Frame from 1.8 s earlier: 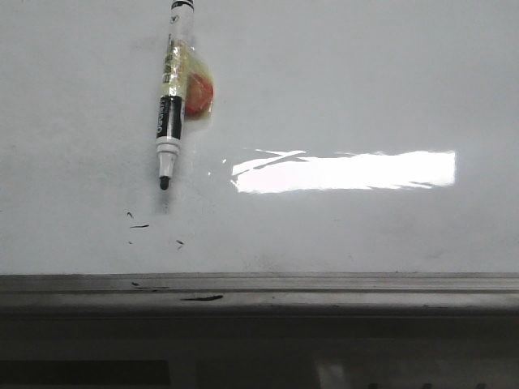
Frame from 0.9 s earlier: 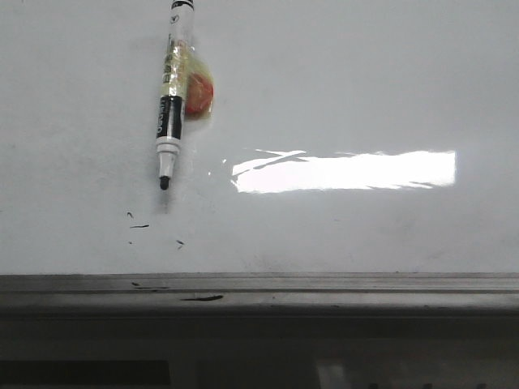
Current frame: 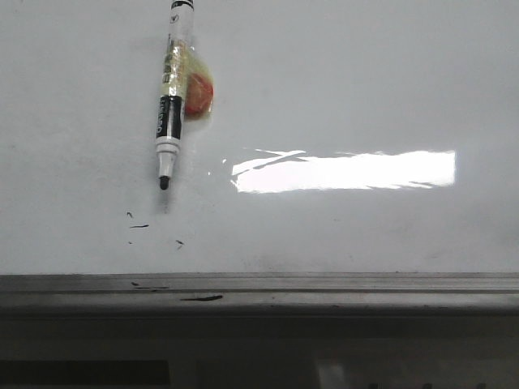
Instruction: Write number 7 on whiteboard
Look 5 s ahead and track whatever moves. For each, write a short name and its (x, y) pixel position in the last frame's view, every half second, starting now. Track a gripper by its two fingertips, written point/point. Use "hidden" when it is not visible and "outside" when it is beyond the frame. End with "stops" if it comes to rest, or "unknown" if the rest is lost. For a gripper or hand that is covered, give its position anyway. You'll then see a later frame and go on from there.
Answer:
black-and-white marker with taped red magnet: (176, 90) (176, 90) (176, 90) (176, 90) (190, 81) (227, 59) (263, 37) (293, 22) (291, 20) (287, 22) (247, 30)
left gripper: outside outside outside outside (196, 115)/(145, 144) (234, 129)/(194, 144) (271, 143)/(244, 144) (306, 171)/(282, 165) (313, 181)/(288, 174) (314, 185)/(291, 174) (274, 44)/(247, 61)

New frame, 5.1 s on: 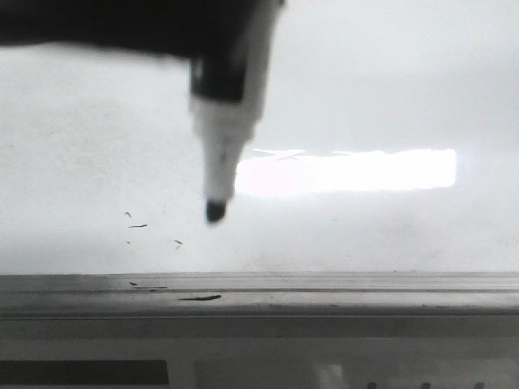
black-and-white marker with taped red magnet: (237, 32) hidden hidden hidden hidden hidden (278, 4) (273, 12) (289, 19) (327, 34) (364, 92)
right gripper: outside outside outside outside outside outside outside (245, 0)/(259, 0) (259, 6)/(273, 11) (293, 20)/(308, 28) (325, 99)/(342, 95)

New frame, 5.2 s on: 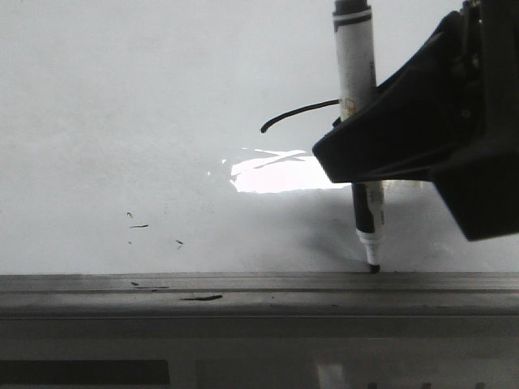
black-and-white marker with taped red magnet: (363, 135) hidden (410, 12) (321, 22) (238, 24) (235, 25) (229, 32) (187, 113) (141, 120) (114, 111) (167, 121)
left gripper: outside outside (155, 85)/(142, 75) (297, 60)/(280, 65) (325, 62)/(300, 66) (318, 70)/(294, 74) (305, 99)/(282, 99) (227, 217)/(207, 207) (177, 191)/(161, 186) (150, 169)/(135, 169) (201, 181)/(182, 179)

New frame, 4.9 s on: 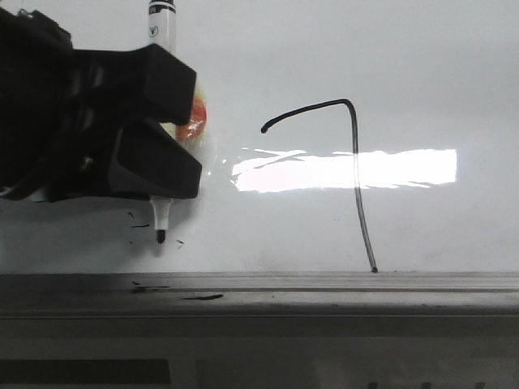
black-and-white marker with taped red magnet: (165, 118) (174, 129) (182, 140) (185, 147) stops
left gripper: (199, 182)/(183, 178) (213, 179)/(179, 181) (227, 177)/(175, 183) (217, 149)/(141, 168) outside outside outside outside outside outside outside

